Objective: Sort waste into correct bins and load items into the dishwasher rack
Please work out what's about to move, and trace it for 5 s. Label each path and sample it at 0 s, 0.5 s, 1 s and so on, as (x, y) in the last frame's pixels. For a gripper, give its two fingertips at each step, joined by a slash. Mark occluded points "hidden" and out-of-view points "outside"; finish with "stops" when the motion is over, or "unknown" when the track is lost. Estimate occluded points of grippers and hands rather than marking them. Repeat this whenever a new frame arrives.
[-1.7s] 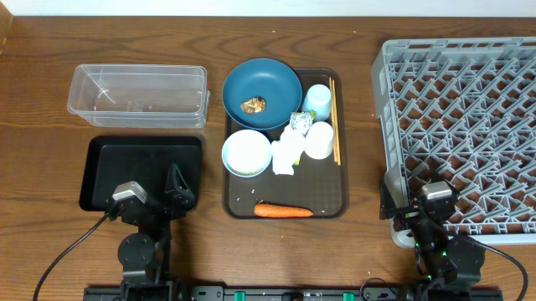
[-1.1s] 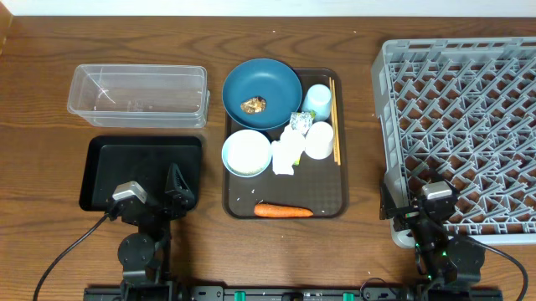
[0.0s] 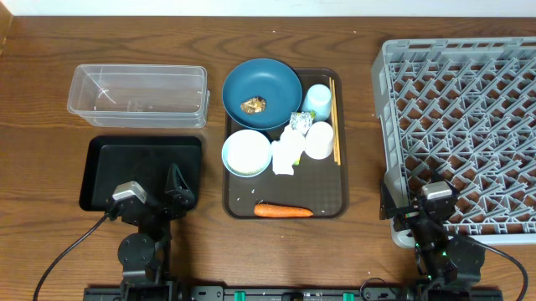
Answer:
robot's left gripper: (136, 177)/(174, 165) (136, 177)/(174, 165) (137, 177)/(174, 165) (180, 171)/(201, 168) (187, 170)/(213, 172) (192, 175)/(228, 168) (203, 160)/(245, 162) (228, 161)/(268, 164) (244, 156)/(281, 161) (246, 153)/(284, 162) (255, 157)/(291, 168)

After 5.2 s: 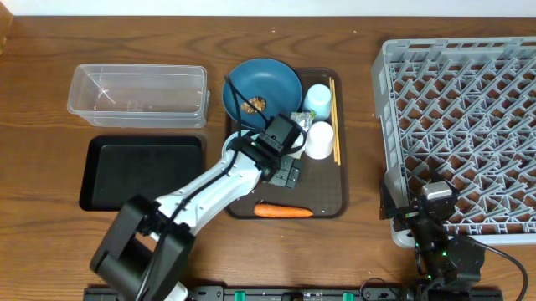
robot's left gripper: (254, 159)/(289, 172) (254, 157)/(285, 168) (254, 158)/(283, 169) (257, 159)/(279, 168) (257, 160)/(279, 169) (255, 166)/(275, 175) (257, 165)/(275, 173) (258, 167)/(273, 174) (259, 168)/(271, 173) (261, 169)/(267, 171) (266, 169)/(266, 169)

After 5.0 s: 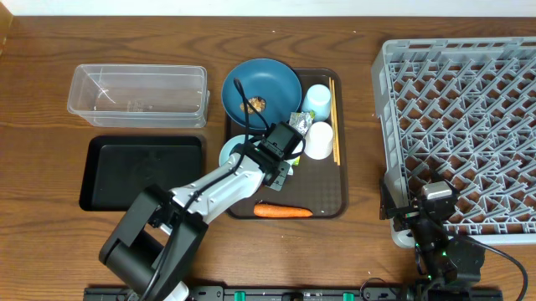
light blue bowl: (244, 158) (243, 159) (240, 156) (234, 149) (193, 146) (165, 154) (163, 153) (161, 154) (164, 153) (168, 147) (166, 146)
white rice: hidden hidden hidden (234, 151) hidden (163, 160) (158, 162) (155, 168) (154, 180) stops
robot's left gripper: (266, 169)/(266, 169) (265, 170)/(266, 171) (266, 165)/(266, 165) (260, 156)/(261, 156) (221, 148)/(222, 148) (180, 137)/(181, 137) (172, 133)/(173, 133) (167, 137)/(167, 136) (167, 135)/(167, 135) (172, 132)/(172, 131) (169, 130)/(169, 130)

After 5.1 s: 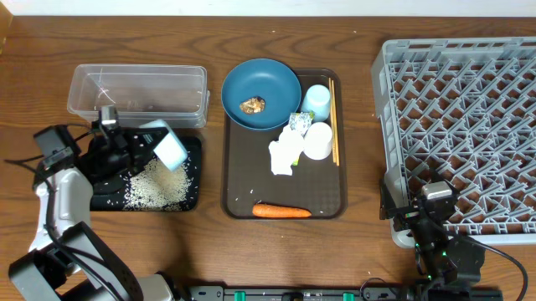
light blue bowl: (166, 145) (159, 148) (155, 148) (158, 152) (169, 159) (191, 167) (193, 163) (177, 150) (162, 137) stops
robot's left gripper: (165, 130)/(164, 130) (152, 133)/(152, 132) (152, 132)/(151, 131) (156, 136)/(156, 136) (162, 139)/(162, 138) (217, 155)/(218, 155) (209, 156)/(210, 156) (197, 120)/(198, 120) (161, 122)/(161, 122) stops

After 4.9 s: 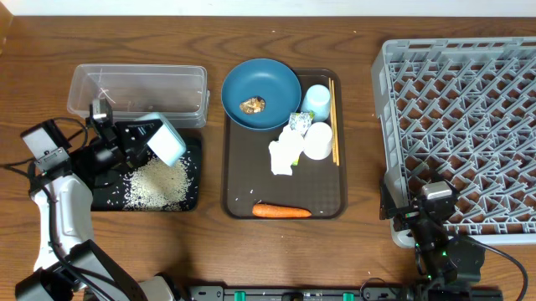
light blue bowl: (163, 139) (161, 137) (212, 150) (237, 166) (238, 164) (246, 160) (251, 164) stops
robot's left gripper: (160, 122)/(160, 122) (159, 121)/(159, 121) (221, 136)/(221, 135) (259, 158)/(260, 158) (260, 158)/(261, 158) (272, 165)/(273, 165) (264, 165)/(279, 167) (256, 152)/(279, 155) (234, 123)/(270, 128) (241, 102)/(277, 120) (248, 97)/(279, 120)

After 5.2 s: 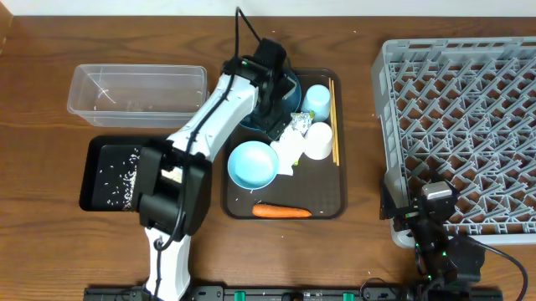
dark blue plate: (261, 94) (261, 94) (261, 94) (261, 94) (261, 94) (261, 94) (261, 94) (255, 95) (245, 97) (244, 93) (245, 85)
robot's left gripper: (249, 107)/(277, 130) (244, 104)/(270, 125) (251, 110)/(274, 133) (254, 114)/(271, 134) (259, 117)/(271, 132) (260, 119)/(273, 134) (261, 123)/(271, 135) (270, 127)/(270, 127) (270, 126)/(270, 126) (272, 112)/(272, 113) (274, 96)/(274, 97)

